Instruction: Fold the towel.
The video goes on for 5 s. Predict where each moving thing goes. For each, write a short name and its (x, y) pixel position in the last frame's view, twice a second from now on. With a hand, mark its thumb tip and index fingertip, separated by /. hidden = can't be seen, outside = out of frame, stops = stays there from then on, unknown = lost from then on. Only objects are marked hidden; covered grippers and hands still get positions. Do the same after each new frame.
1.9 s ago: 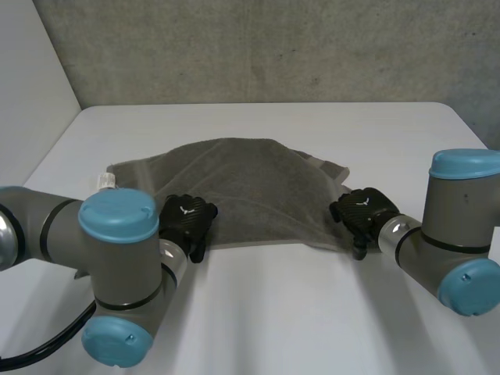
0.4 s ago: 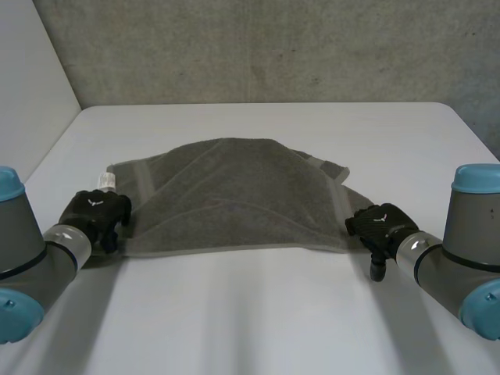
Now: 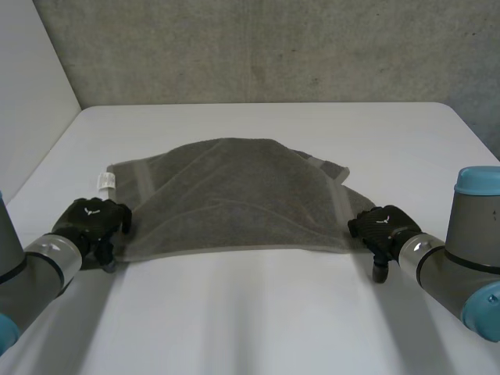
left black-gloved robot hand: (109, 268)/(126, 230) (90, 248)/(101, 228) (102, 239)/(111, 223) (103, 239)/(111, 223) (103, 239)/(111, 223) (103, 239)/(111, 222) (102, 236)/(111, 219) (103, 230)/(111, 212) (104, 232)/(113, 215) stops
right black-gloved robot hand: (380, 279)/(354, 235) (381, 274)/(356, 230) (385, 253)/(362, 212) (383, 247)/(364, 211) (381, 241)/(366, 211) (381, 233)/(369, 209) (388, 217)/(374, 198) (385, 220)/(370, 187) (384, 252)/(363, 214) (384, 237)/(365, 209) (383, 222)/(367, 204)

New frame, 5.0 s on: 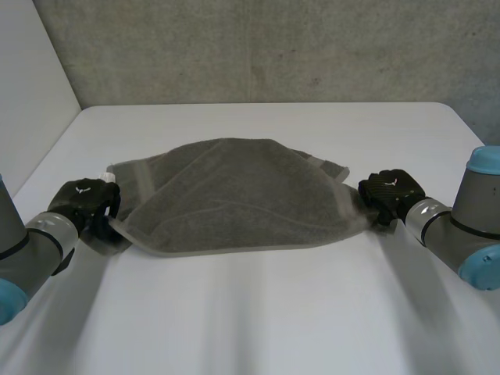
grey towel: (234, 202) (228, 197) (262, 145) (270, 180) (265, 186) (261, 193) (269, 205) (277, 209) (278, 210) (280, 211) (287, 212)
left black-gloved robot hand: (104, 233)/(113, 216) (102, 229)/(111, 213) (52, 139)/(63, 105) (114, 127)/(121, 107) (99, 153)/(109, 131) (84, 179)/(97, 155) (114, 180)/(126, 157) (140, 179)/(149, 159) (137, 200)/(150, 173) (135, 220)/(151, 187) (133, 237)/(153, 198)
right black-gloved robot hand: (383, 222)/(367, 204) (380, 205)/(366, 185) (464, 86)/(450, 57) (427, 116)/(411, 91) (439, 152)/(421, 127) (452, 188)/(431, 162) (438, 196)/(420, 173) (427, 199)/(412, 179) (423, 221)/(407, 194) (420, 243)/(401, 210) (429, 255)/(408, 217)

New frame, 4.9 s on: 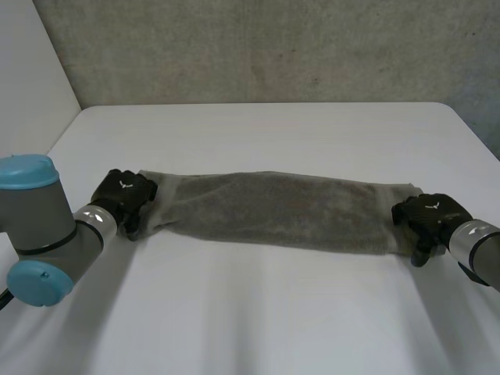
grey towel: (281, 212) (310, 215) (306, 216) (285, 218) (286, 218) (286, 218) (280, 222) (273, 229) (272, 229) (271, 227) (266, 225)
left black-gloved robot hand: (133, 237)/(152, 198) (135, 237)/(154, 198) (123, 208)/(141, 165) (143, 200)/(160, 156) (185, 223)/(204, 184) (221, 243)/(243, 208) (214, 256)/(238, 221) (183, 246)/(204, 202) (153, 208)/(166, 156) (166, 219)/(181, 168) (167, 221)/(181, 171)
right black-gloved robot hand: (417, 261)/(397, 222) (476, 229)/(455, 197) (362, 141)/(339, 110) (220, 229)/(198, 205) (296, 238)/(270, 204) (363, 246)/(333, 205) (364, 250)/(341, 218) (335, 238)/(314, 211) (302, 217)/(279, 187) (340, 225)/(321, 197) (340, 236)/(320, 208)

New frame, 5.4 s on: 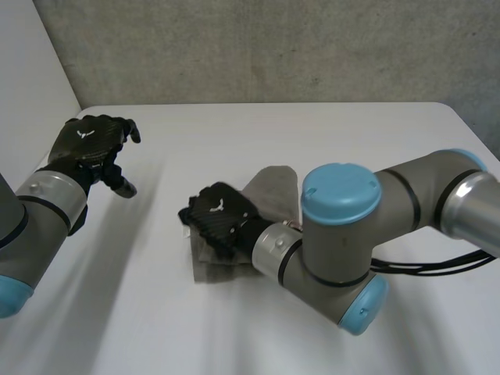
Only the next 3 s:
grey towel: (248, 227) (247, 229) (247, 229) (236, 229) (227, 231) (228, 236) (229, 237)
left black-gloved robot hand: (130, 192)/(137, 141) (166, 198)/(178, 147) (166, 205)/(177, 155) (153, 193)/(162, 142) (145, 184)/(152, 130) (157, 200)/(166, 143) (195, 245)/(209, 195)
right black-gloved robot hand: (221, 253)/(185, 220) (282, 218)/(254, 162) (262, 226)/(237, 187) (238, 243)/(206, 209) (220, 257)/(179, 223) (232, 254)/(186, 205) (265, 249)/(240, 185)

